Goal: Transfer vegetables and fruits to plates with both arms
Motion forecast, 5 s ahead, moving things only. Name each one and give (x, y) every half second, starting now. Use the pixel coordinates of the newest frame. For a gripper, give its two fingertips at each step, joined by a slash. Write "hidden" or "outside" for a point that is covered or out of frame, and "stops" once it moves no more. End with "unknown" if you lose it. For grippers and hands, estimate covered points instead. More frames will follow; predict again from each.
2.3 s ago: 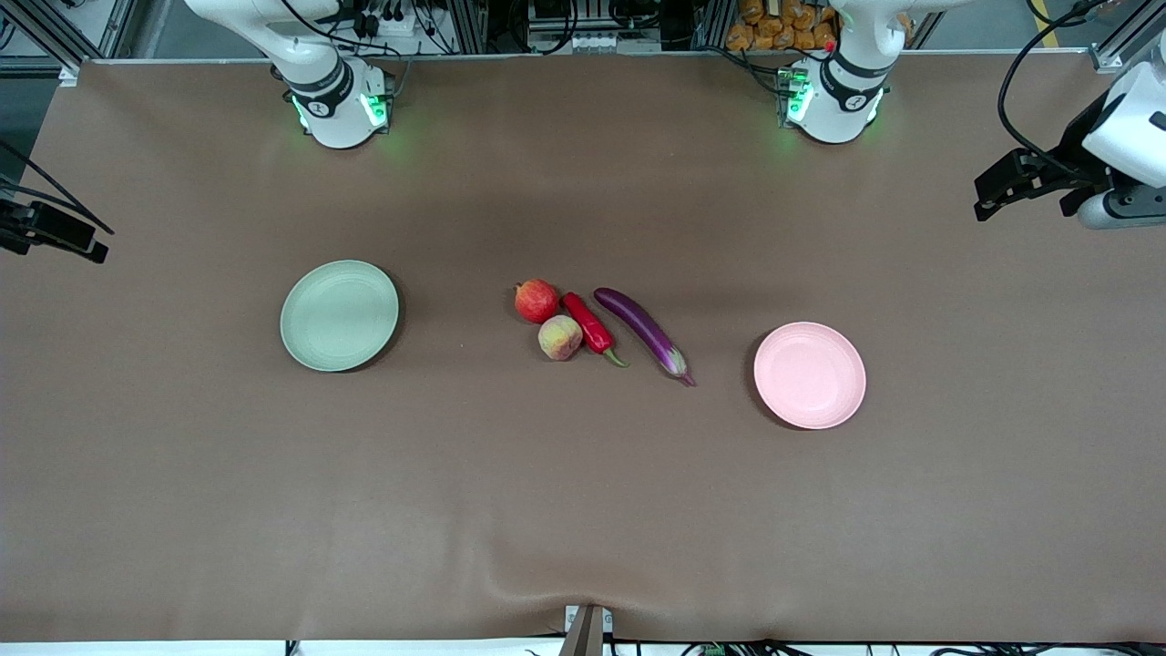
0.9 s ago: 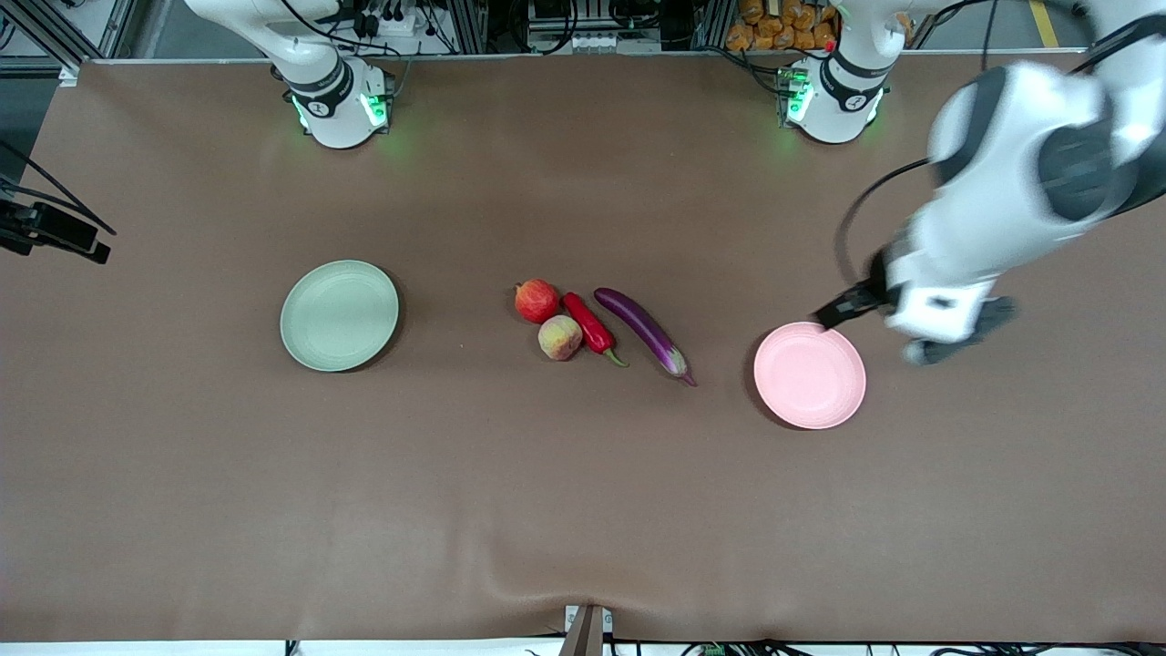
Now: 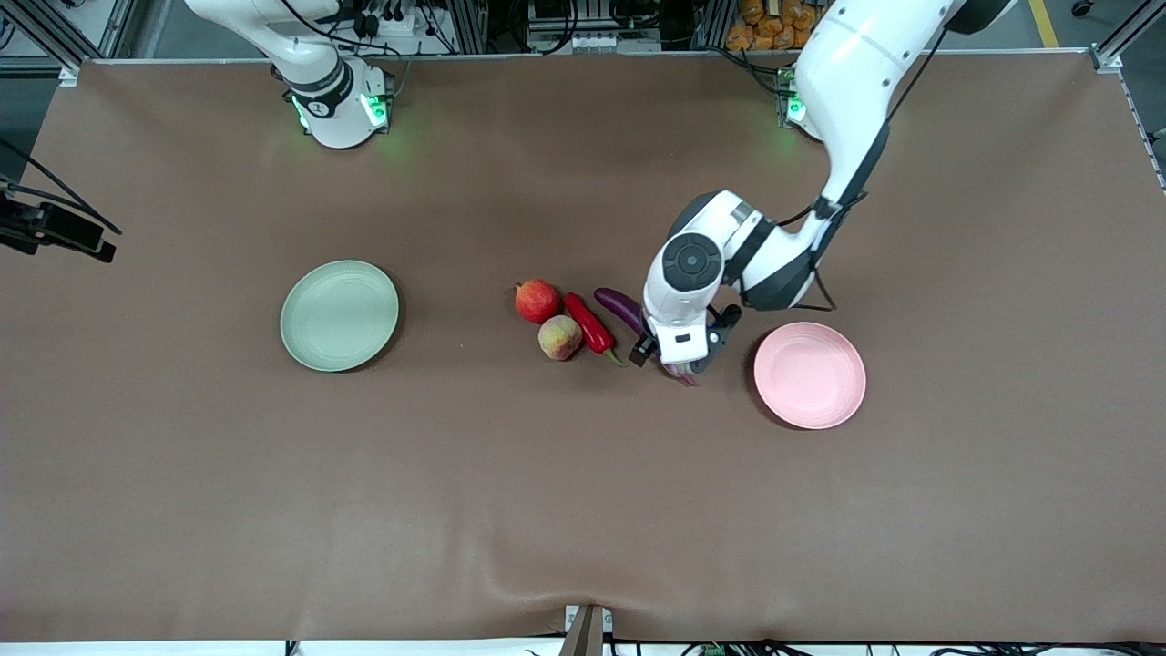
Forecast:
purple eggplant: (645, 333) (645, 333) (650, 341) (744, 342) (830, 365) (843, 376) (845, 384) stops
robot's left gripper: (644, 355)/(671, 316) (642, 352)/(661, 323) (652, 351)/(663, 336) (740, 359)/(756, 351) (833, 377)/(850, 370) (840, 389)/(857, 384) (846, 398)/(864, 391) (827, 404)/(866, 388) (740, 386)/(783, 359) (654, 364)/(688, 331) (614, 361)/(644, 328)
robot's right gripper: (39, 248)/(110, 255) (45, 248)/(116, 254) (120, 294)/(188, 285) (261, 332)/(314, 317) (363, 335)/(415, 322) (428, 339)/(476, 325) (496, 324)/(540, 305) (507, 314)/(549, 293) (515, 307)/(558, 289) (524, 298)/(566, 281) (534, 290)/(575, 273)

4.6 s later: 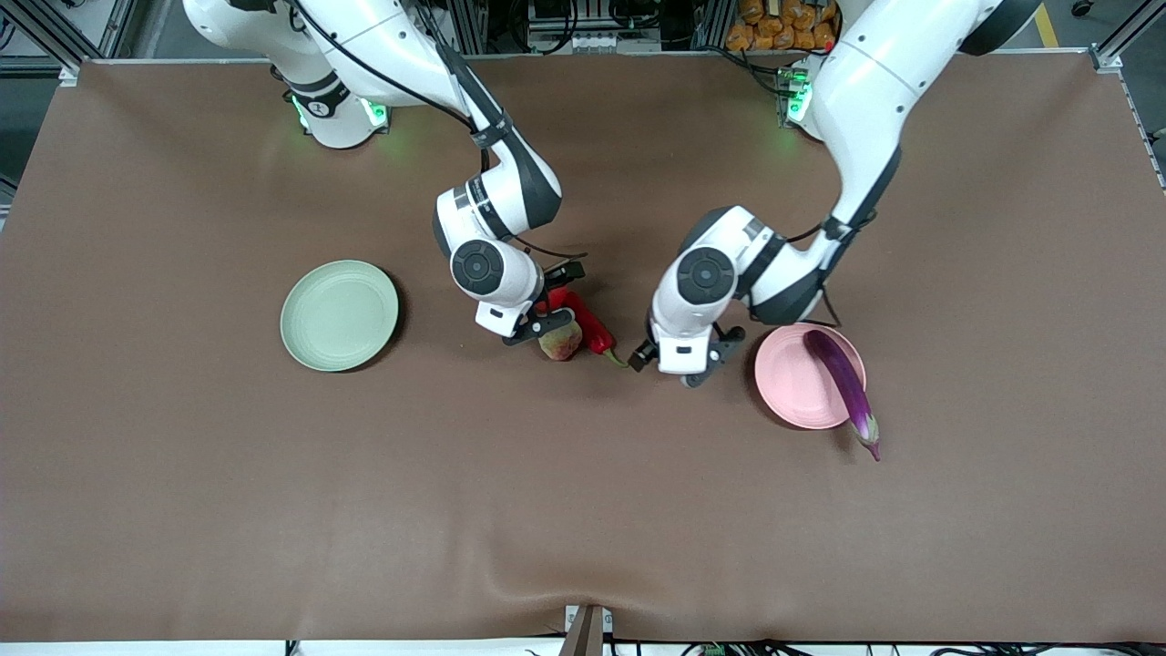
red chili pepper: (590, 326) (590, 326) (595, 327) (629, 337) (668, 348) (718, 361) (769, 374) (787, 379) stops
red pomegranate: (548, 301) (557, 293) (544, 296) (442, 318) (363, 333) (344, 331) (326, 329) (324, 326) (332, 323) (340, 320) (346, 320)
robot's left gripper: (644, 362)/(677, 329) (609, 360)/(639, 328) (591, 358)/(618, 330) (597, 361)/(611, 347) (703, 386)/(722, 373) (797, 401)/(819, 388) (793, 404)/(838, 378) (869, 388)/(926, 362) (922, 309)/(993, 286) (1011, 245)/(1091, 236) (1011, 212)/(1095, 208)
robot's right gripper: (525, 298)/(566, 281) (535, 288)/(576, 272) (540, 287)/(572, 275) (487, 315)/(522, 304) (317, 332)/(348, 319) (256, 327)/(282, 315) (294, 326)/(318, 311) (305, 330)/(337, 311) (408, 330)/(449, 320) (487, 331)/(533, 325) (542, 339)/(588, 333)

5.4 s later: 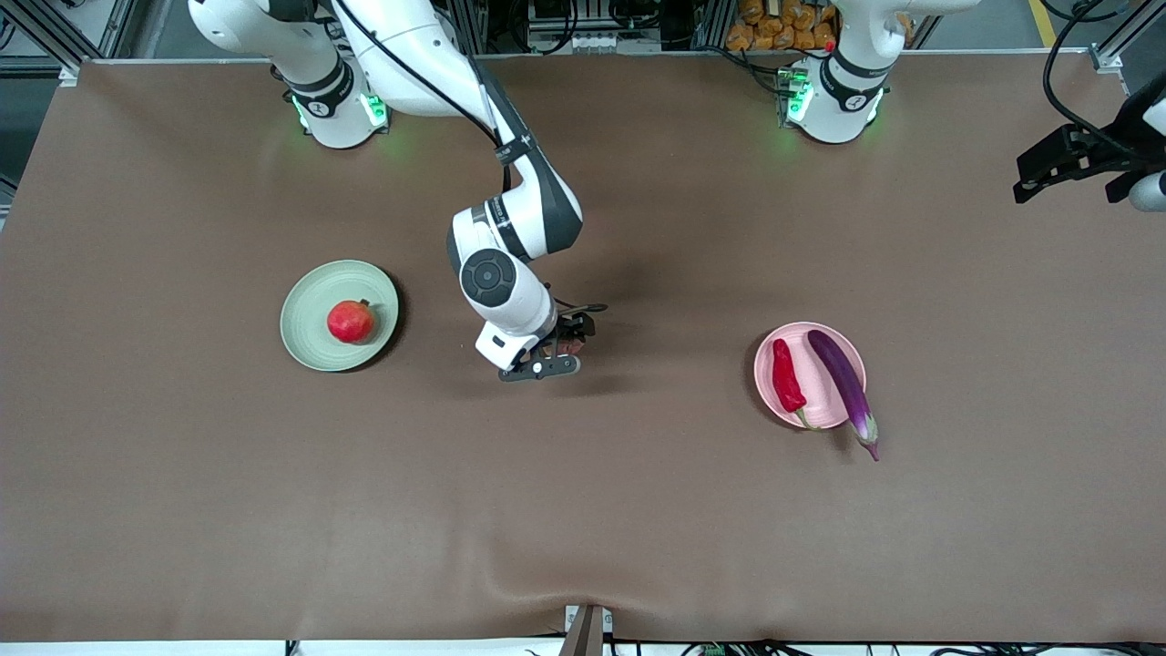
yellow-pink peach: (561, 339) (564, 337) (546, 346) (442, 349) (344, 336) (303, 326) stops
robot's left gripper: (1019, 198)/(1104, 196) (1012, 197)/(1096, 196) (1011, 181)/(1096, 180) (1014, 178)/(1097, 177) (1010, 176)/(1094, 175) (990, 182)/(1071, 182) (993, 176)/(1076, 175) (1013, 174)/(1096, 171) (1023, 173)/(1107, 169) stops
robot's right gripper: (536, 346)/(582, 338) (538, 342)/(584, 333) (539, 350)/(578, 343) (423, 362)/(466, 354) (298, 335)/(334, 322) (288, 331)/(322, 318) (284, 333)/(320, 316) (234, 345)/(278, 325) (200, 319)/(257, 306) (126, 263)/(194, 259) (80, 198)/(147, 204)

